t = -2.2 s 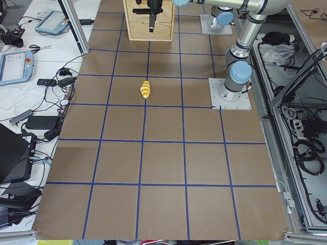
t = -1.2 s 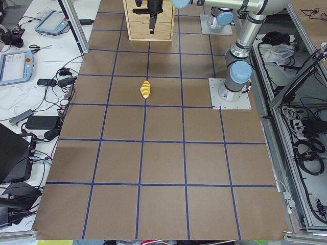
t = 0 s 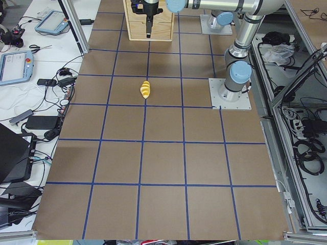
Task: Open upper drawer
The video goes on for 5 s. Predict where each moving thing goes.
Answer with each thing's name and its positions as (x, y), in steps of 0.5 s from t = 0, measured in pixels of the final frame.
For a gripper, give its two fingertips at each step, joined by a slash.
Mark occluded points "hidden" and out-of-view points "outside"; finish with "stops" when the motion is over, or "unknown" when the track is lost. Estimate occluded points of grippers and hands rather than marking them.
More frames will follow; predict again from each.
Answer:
black gripper: (148, 37)/(149, 34) (147, 37)/(147, 34) (146, 37)/(146, 33) (145, 36)/(145, 32) (142, 32)/(142, 29) (142, 29)/(142, 26) (144, 26)/(144, 23) (146, 23)/(146, 20) stops

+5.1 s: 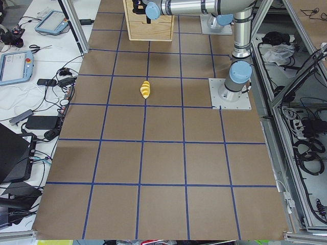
wooden drawer with black handle: (149, 8) (149, 8) (149, 8) (149, 9) (149, 10) (149, 14) (149, 16) (149, 18) stops
black gripper: (149, 23)/(149, 20) (149, 24)/(149, 21) (148, 25)/(148, 23) (147, 27)/(147, 25) (145, 29)/(145, 27) (143, 33)/(143, 31) (143, 36)/(143, 34) (144, 38)/(144, 36) (144, 39)/(144, 36) (146, 38)/(146, 36) (147, 38)/(147, 35)

